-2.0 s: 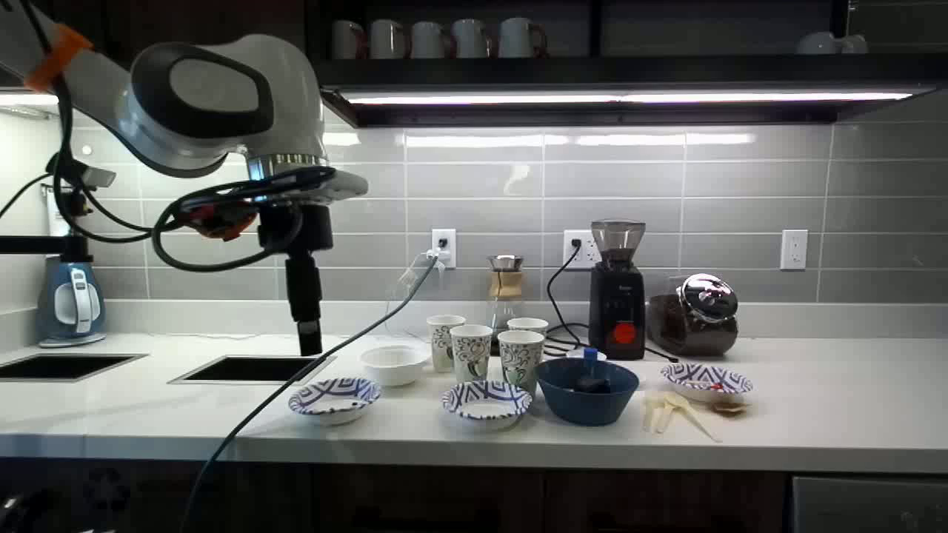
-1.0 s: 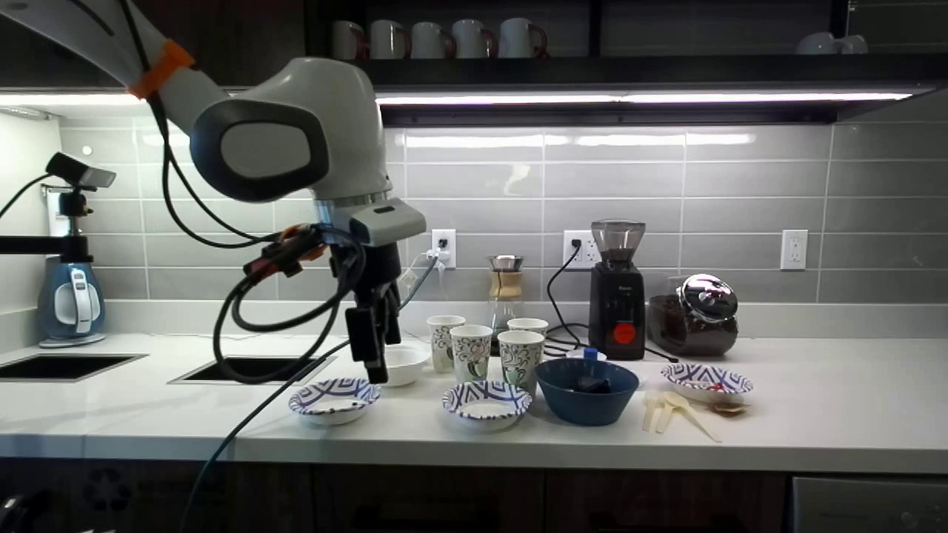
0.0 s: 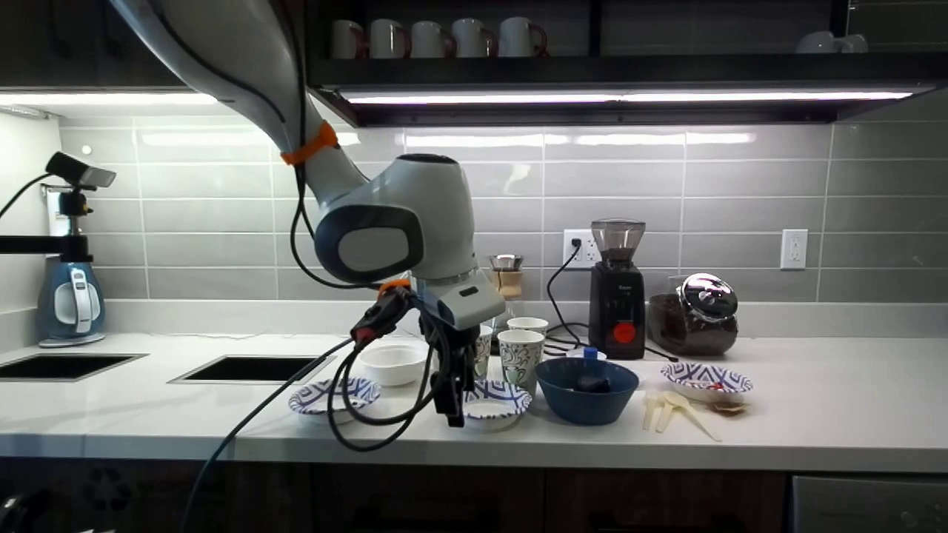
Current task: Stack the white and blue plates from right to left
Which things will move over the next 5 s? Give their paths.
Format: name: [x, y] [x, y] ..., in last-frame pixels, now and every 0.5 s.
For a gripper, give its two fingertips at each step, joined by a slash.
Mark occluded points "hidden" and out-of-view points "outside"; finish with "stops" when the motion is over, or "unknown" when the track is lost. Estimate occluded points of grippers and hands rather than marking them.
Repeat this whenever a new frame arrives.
white and blue patterned plate: [486, 404] [486, 404] [483, 400] [452, 391] [406, 355] [366, 362] [348, 373] [346, 381] [343, 388] [340, 394] [339, 395]
gripper: [457, 425]/[469, 391] [475, 427]/[479, 415] [476, 414]/[476, 413] [449, 395]/[449, 395] [413, 355]/[413, 355] [376, 362]/[376, 361] [356, 369]/[356, 368] [352, 378]/[352, 377] [355, 383]/[355, 382] [351, 390]/[350, 388] [355, 402]/[347, 378]

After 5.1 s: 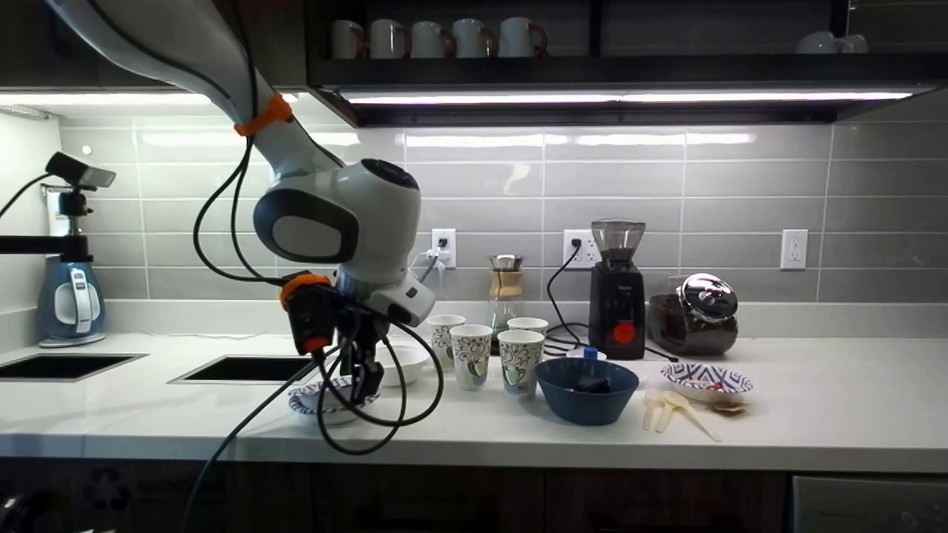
gripper: [356, 403]/[347, 376] [355, 397]/[345, 354] [343, 389]/[339, 343] [342, 405]/[340, 357] [343, 407]/[340, 361] [345, 392]/[344, 372] [340, 382]/[340, 380] [338, 385]/[338, 384] [344, 395]/[344, 393] [344, 389]/[344, 388] [348, 398]/[348, 391]

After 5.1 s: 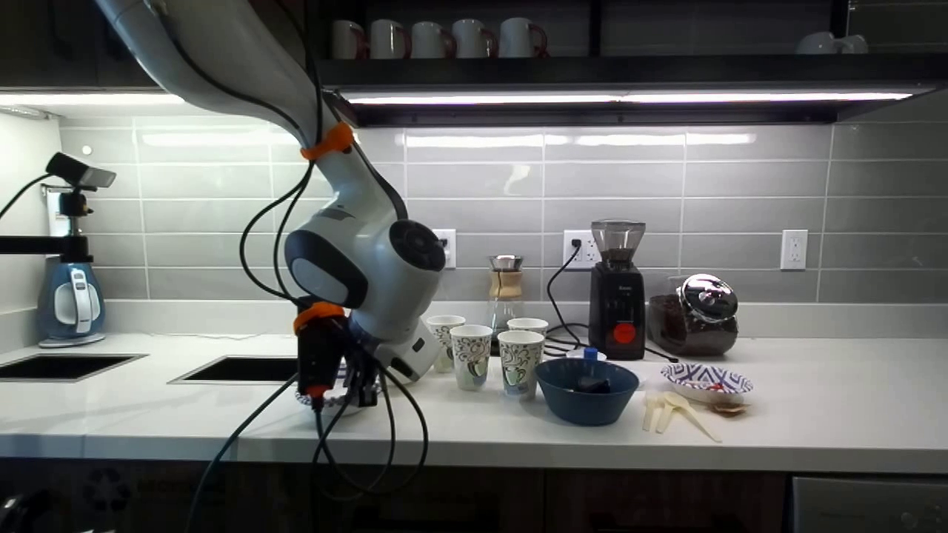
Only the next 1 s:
gripper: [349, 399]/[348, 388] [366, 387]/[359, 353] [386, 351]/[366, 315]

